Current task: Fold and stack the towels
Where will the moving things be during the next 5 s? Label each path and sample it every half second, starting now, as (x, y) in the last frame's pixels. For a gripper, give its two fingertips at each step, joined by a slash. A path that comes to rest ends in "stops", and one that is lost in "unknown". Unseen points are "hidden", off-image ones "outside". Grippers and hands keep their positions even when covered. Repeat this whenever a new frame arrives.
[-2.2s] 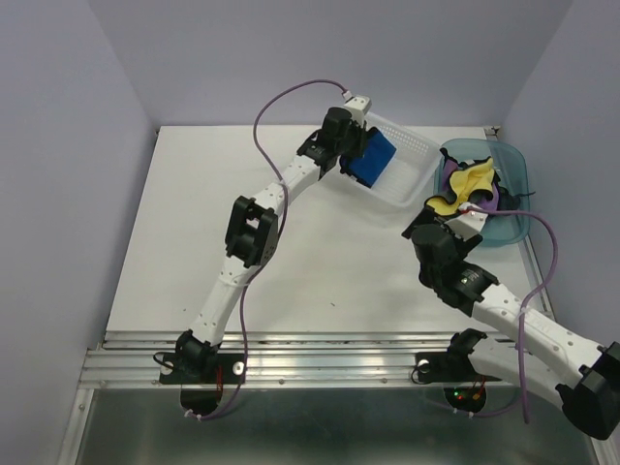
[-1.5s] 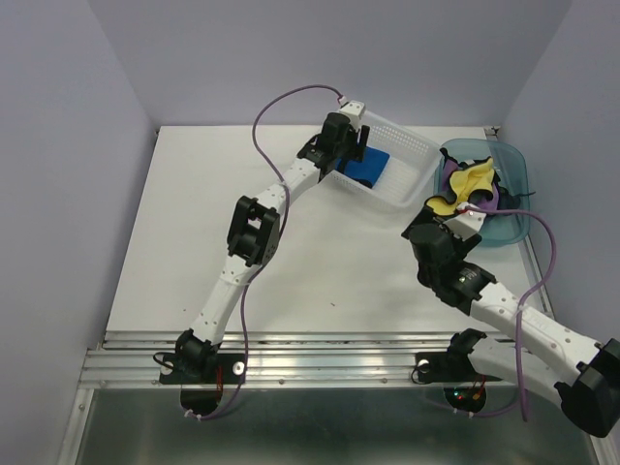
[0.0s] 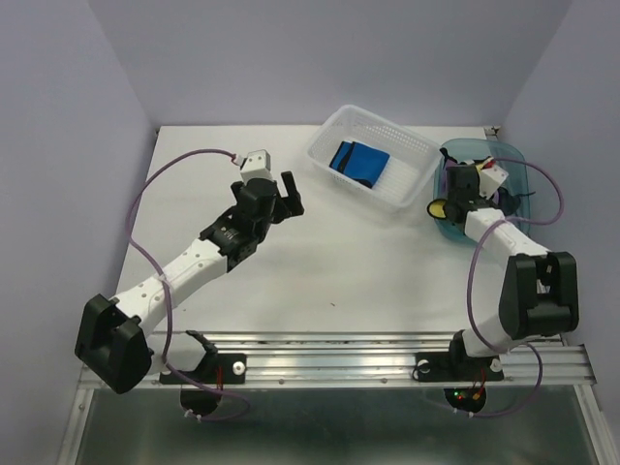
yellow towel: (463, 189) (389, 208) (314, 227) (316, 260) (316, 260) (315, 260) (314, 259) (313, 258) (318, 255) (320, 255) (322, 254)
robot's left gripper: (266, 200)/(298, 195) (252, 212)/(283, 203) (230, 239)/(257, 222) (247, 276)/(276, 263) (252, 272)/(271, 263) (264, 265)/(264, 265) (260, 257)/(261, 257) (251, 259)/(258, 256) (261, 255)/(271, 250) (271, 253)/(272, 253) (274, 249)/(274, 249)
robot's right gripper: (463, 209)/(463, 209) (424, 115)/(424, 115) (338, 194)/(340, 194) (365, 257)/(393, 259) (361, 265)/(388, 267) (356, 281)/(381, 282) (347, 282)/(368, 283) (361, 278)/(364, 279) (360, 272)/(360, 272) (347, 266)/(355, 266) (351, 271)/(368, 272)

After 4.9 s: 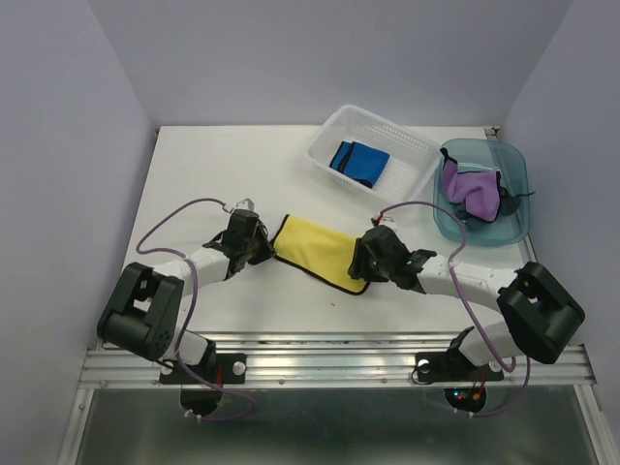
yellow towel: (322, 254) (324, 253) (325, 253) (321, 249) (307, 252) (312, 274) (327, 264) stops
robot's left gripper: (275, 251)/(275, 251) (276, 241)/(276, 241) (280, 235)/(280, 235) (278, 225)/(278, 225) (256, 225)/(256, 225) (261, 234)/(261, 234) (275, 233)/(275, 233) (278, 253)/(278, 253) (283, 267)/(283, 267) (282, 273)/(282, 273) (284, 279)/(284, 279)
robot's right gripper: (349, 271)/(365, 272) (353, 272)/(376, 275) (358, 278)/(369, 280) (361, 263)/(361, 263) (358, 253)/(358, 253) (359, 248)/(359, 248) (369, 234)/(369, 234) (374, 236)/(374, 236) (377, 243)/(377, 243) (379, 250)/(379, 250) (380, 267)/(380, 267)

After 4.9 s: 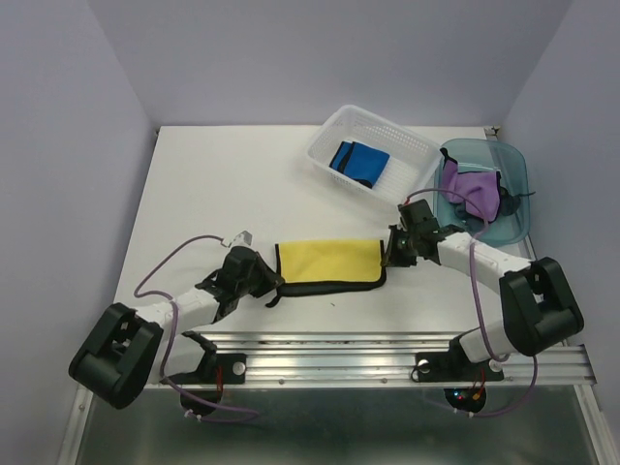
yellow towel: (330, 266) (333, 266) (333, 266) (334, 266) (338, 268) (334, 266) (326, 269) (322, 270) stops
robot's left gripper: (282, 279)/(282, 279) (281, 278)/(292, 273) (270, 262)/(292, 254) (282, 265)/(284, 264) (286, 266)/(286, 266) (297, 268)/(297, 268) (299, 268)/(299, 267) (299, 268)/(299, 268) (298, 268)/(298, 268) (285, 271)/(291, 269) (273, 275)/(291, 268)
robot's right gripper: (381, 264)/(381, 264) (375, 261)/(388, 264) (375, 260)/(393, 263) (376, 267)/(388, 269) (386, 265)/(386, 265) (372, 250)/(372, 250) (323, 265)/(323, 265) (302, 267)/(302, 267) (294, 269)/(294, 269) (291, 269)/(295, 269) (281, 253)/(303, 250)

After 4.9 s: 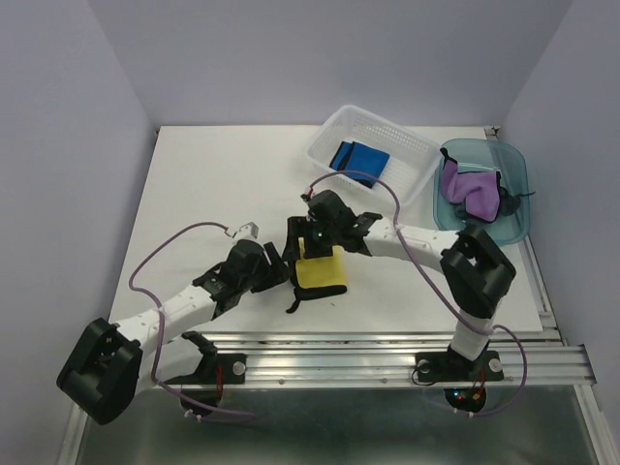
yellow towel: (318, 270) (318, 270) (318, 270) (318, 271) (318, 271) (318, 271) (315, 274) (316, 283) (316, 286) stops
robot's left gripper: (272, 277)/(290, 270) (296, 252)/(301, 251) (310, 246)/(312, 246) (298, 248)/(298, 248) (296, 255)/(298, 254) (296, 257)/(299, 256) (298, 264)/(298, 264) (294, 247)/(305, 246) (256, 247)/(283, 240) (252, 258)/(280, 248) (252, 258)/(280, 249)
robot's right gripper: (281, 261)/(302, 259) (317, 238)/(322, 238) (323, 246)/(325, 246) (331, 253)/(332, 253) (334, 251)/(335, 251) (325, 263)/(326, 262) (333, 287)/(333, 287) (320, 295)/(330, 292) (324, 238)/(347, 221) (324, 268)/(338, 250) (314, 275)/(328, 256)

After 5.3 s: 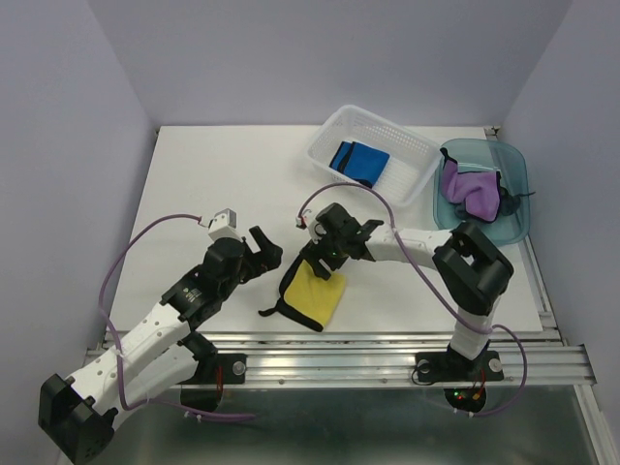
yellow towel: (311, 293) (311, 293) (312, 289) (318, 274) (336, 221) (346, 183) (349, 171) (354, 166) (357, 164) stops
robot's left gripper: (253, 258)/(280, 249) (253, 258)/(280, 249) (252, 260)/(279, 250) (251, 259)/(278, 250) (246, 255)/(275, 245) (241, 248)/(270, 237) (237, 245)/(266, 234) (235, 235)/(264, 223) (236, 234)/(266, 223) (238, 232)/(268, 222) (244, 226)/(273, 216)
robot's right gripper: (314, 276)/(329, 258) (312, 273)/(327, 256) (313, 277)/(322, 267) (329, 256)/(329, 256) (334, 200)/(334, 200) (350, 151)/(350, 151) (359, 143)/(359, 143) (358, 150)/(358, 150) (362, 149)/(362, 149) (358, 156)/(368, 144) (384, 118)/(419, 110)

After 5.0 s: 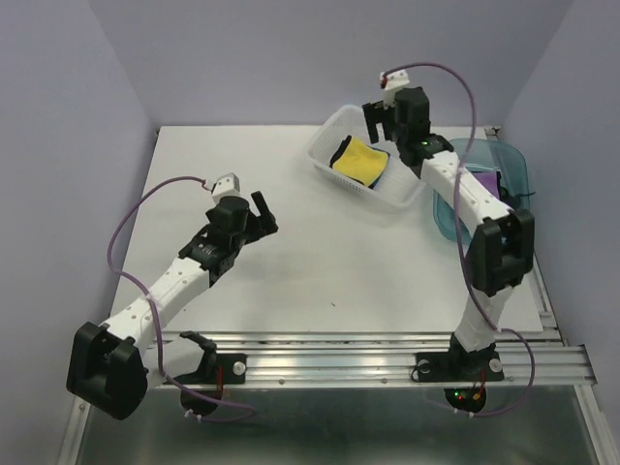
purple towel: (472, 190) (472, 190) (470, 188) (467, 182) (423, 169) (303, 178) (319, 248) stops
robot's left gripper: (243, 227)/(273, 217) (254, 217)/(283, 209) (255, 218)/(284, 211) (254, 218)/(283, 210) (253, 216)/(281, 209) (238, 229)/(265, 216) (231, 261)/(256, 244) (248, 273)/(273, 258) (266, 262)/(266, 262) (264, 256)/(264, 256) (259, 263)/(259, 263)
robot's right gripper: (379, 123)/(412, 113) (466, 154)/(498, 167) (456, 183)/(484, 199) (471, 184)/(471, 184) (486, 119)/(486, 119) (340, 142)/(340, 142) (367, 228)/(398, 227) (359, 237)/(390, 236) (311, 228)/(335, 210) (298, 238)/(313, 214) (298, 238)/(309, 224)

